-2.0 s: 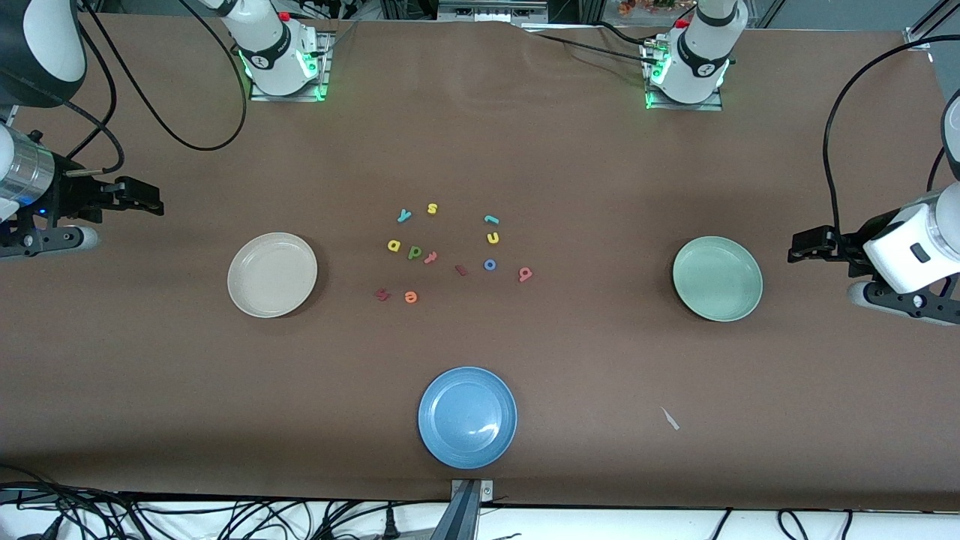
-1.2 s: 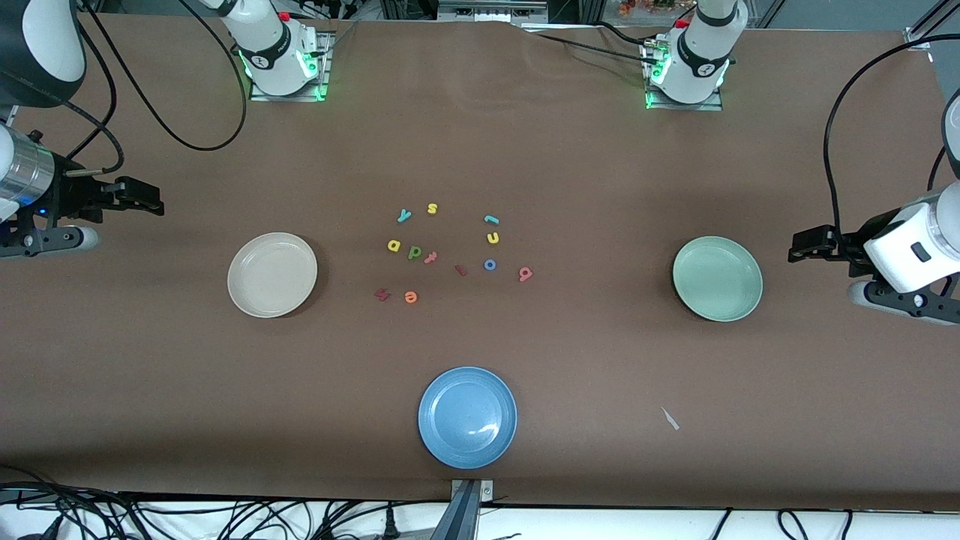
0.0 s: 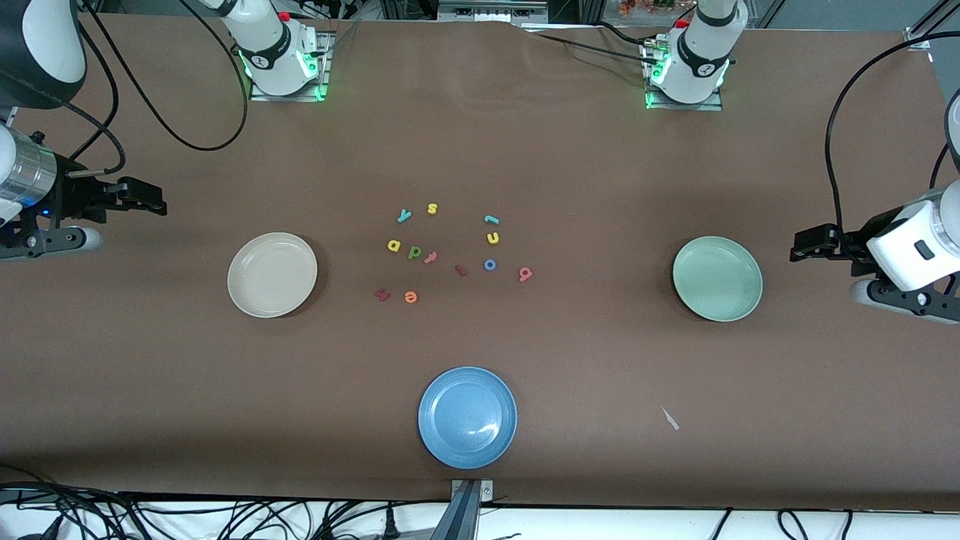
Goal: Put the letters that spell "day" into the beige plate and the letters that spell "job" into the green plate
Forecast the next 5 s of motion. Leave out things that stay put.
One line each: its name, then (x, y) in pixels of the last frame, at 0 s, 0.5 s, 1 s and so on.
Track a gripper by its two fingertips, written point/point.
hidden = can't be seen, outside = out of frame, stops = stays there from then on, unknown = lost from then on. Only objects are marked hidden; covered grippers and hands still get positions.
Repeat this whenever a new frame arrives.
robot's left gripper: (794, 255)/(850, 269) (796, 255)/(853, 268) (802, 257)/(859, 266) (810, 257)/(867, 265) (809, 257)/(866, 265) (809, 257)/(866, 265) (809, 257)/(866, 265) (809, 257)/(866, 265) (808, 257)/(865, 265) (800, 257)/(857, 265) (689, 256)/(739, 261)

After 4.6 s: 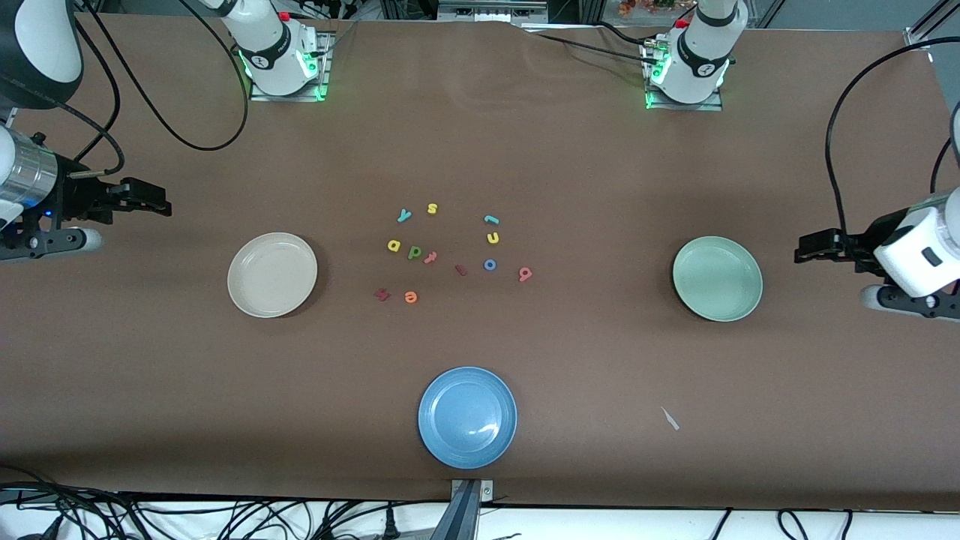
red letter b: (525, 274) (525, 274) (525, 274) hidden hidden hidden hidden (693, 268) (701, 274) (715, 284) (717, 285)
robot's left gripper: (795, 257)/(851, 266) (668, 256)/(717, 259) (563, 277)/(605, 270) (517, 287)/(551, 273) (515, 284)/(534, 274) (517, 279)/(531, 273) (522, 281)/(534, 275) (626, 270)/(641, 265) (731, 272)/(746, 270) (718, 285)/(731, 284) (710, 291)/(741, 288)
robot's right gripper: (115, 218)/(168, 211) (118, 221)/(171, 214) (130, 226)/(183, 219) (169, 245)/(221, 238) (255, 246)/(302, 244) (337, 233)/(379, 238) (358, 215)/(394, 227) (375, 214)/(409, 227) (388, 209)/(419, 223) stops

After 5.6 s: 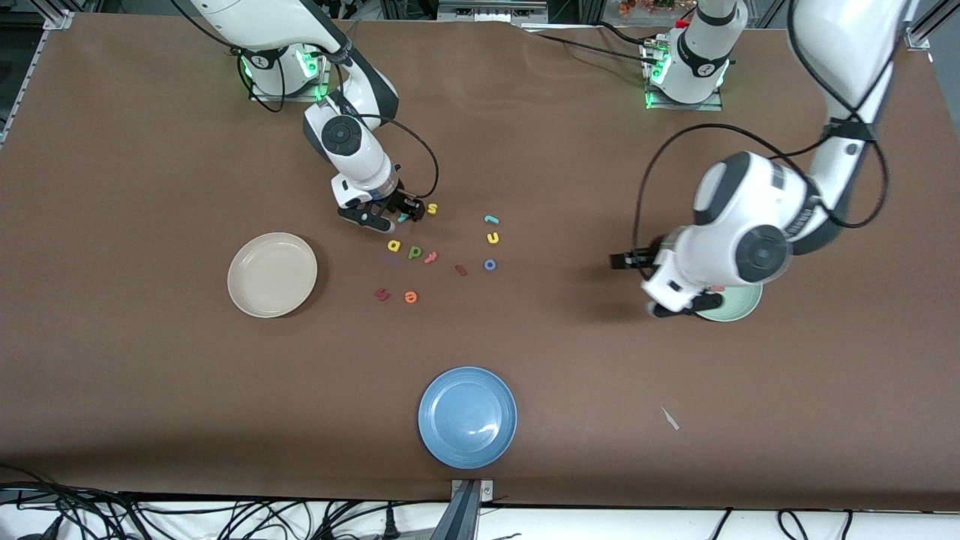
teal letter y: (403, 214) (403, 214) (398, 216) (357, 227) (281, 247) hidden hidden hidden (257, 266) stops
robot's left gripper: (615, 259)/(656, 253) (514, 226)/(548, 221) (489, 213)/(520, 209) (482, 221)/(510, 217) (482, 223)/(506, 220) (483, 224)/(504, 221) (488, 224)/(499, 222) (491, 224)/(494, 223) (498, 237)/(501, 237) (594, 255)/(597, 254) (725, 278)/(728, 278)
robot's right gripper: (395, 211)/(416, 218) (401, 214)/(413, 218) (398, 215)/(409, 218) (358, 222)/(369, 225) (276, 246)/(289, 246) (238, 253)/(257, 252) (243, 252)/(276, 252) (320, 245)/(351, 250) (367, 249)/(396, 256) (374, 246)/(401, 253) (380, 240)/(406, 246)

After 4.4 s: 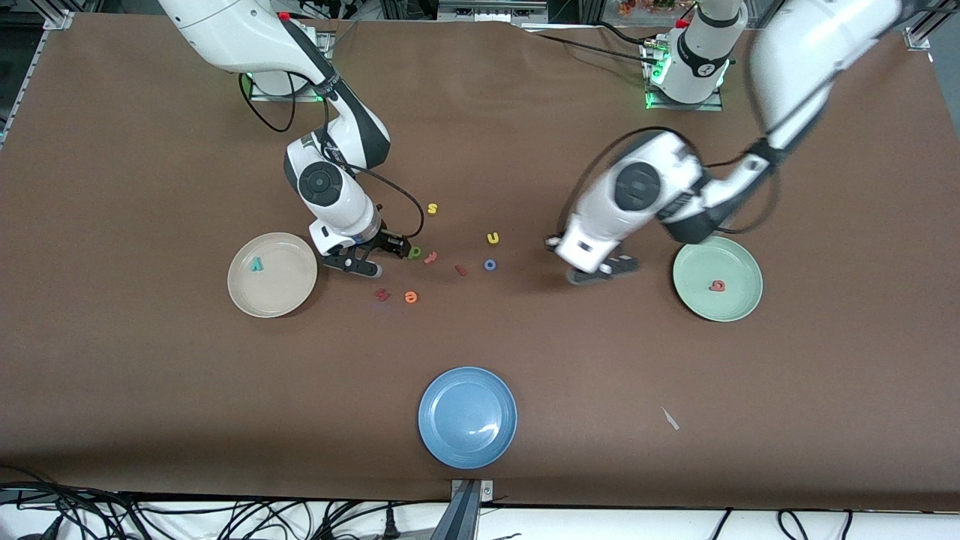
yellow letter a: hidden hidden (393, 245) (385, 246) (349, 252) (286, 261) (290, 269) hidden (291, 270) stops
robot's left gripper: (562, 247)/(565, 247) (713, 277)/(716, 277) (713, 280)/(730, 279) (615, 283)/(654, 271) (522, 278)/(557, 259) (487, 278)/(516, 260) (482, 272)/(502, 259) (487, 271)/(496, 266) (512, 289)/(521, 284) (645, 292)/(656, 287) (704, 285)/(715, 283)
robot's right gripper: (373, 248)/(401, 255) (380, 240)/(406, 246) (382, 241)/(403, 246) (387, 243)/(398, 245) (346, 250)/(358, 251) (271, 259)/(286, 258) (265, 257)/(296, 256) (329, 249)/(359, 253) (380, 252)/(409, 260) (396, 252)/(423, 259) (399, 251)/(425, 257)

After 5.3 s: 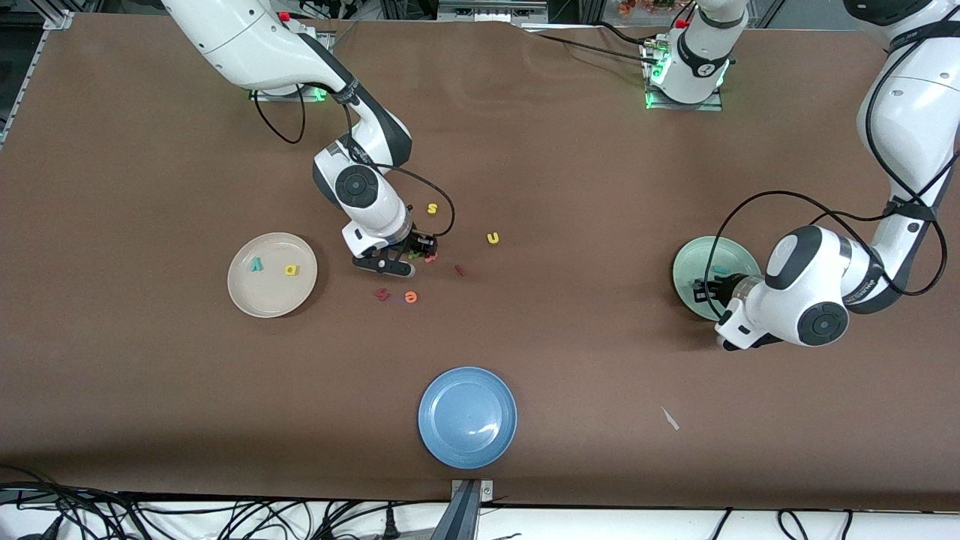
green letter d: hidden (414, 252) (414, 252) (411, 253) (365, 261) hidden (257, 295) stops
robot's left gripper: (698, 282)/(715, 279) (718, 307)/(761, 298) (766, 308)/(819, 300) (783, 293)/(839, 289) (767, 284)/(823, 281) (763, 282)/(819, 277) (753, 275)/(813, 273) (761, 267)/(820, 267) (763, 258)/(822, 263) (782, 257)/(841, 264) (779, 257)/(838, 264)
robot's right gripper: (403, 249)/(427, 254) (403, 250)/(425, 254) (401, 251)/(423, 254) (407, 253)/(418, 255) (369, 260)/(381, 261) (262, 271)/(274, 270) (248, 268)/(273, 264) (238, 270)/(268, 264) (230, 274)/(264, 269) (198, 256)/(238, 253) (140, 228)/(190, 228)

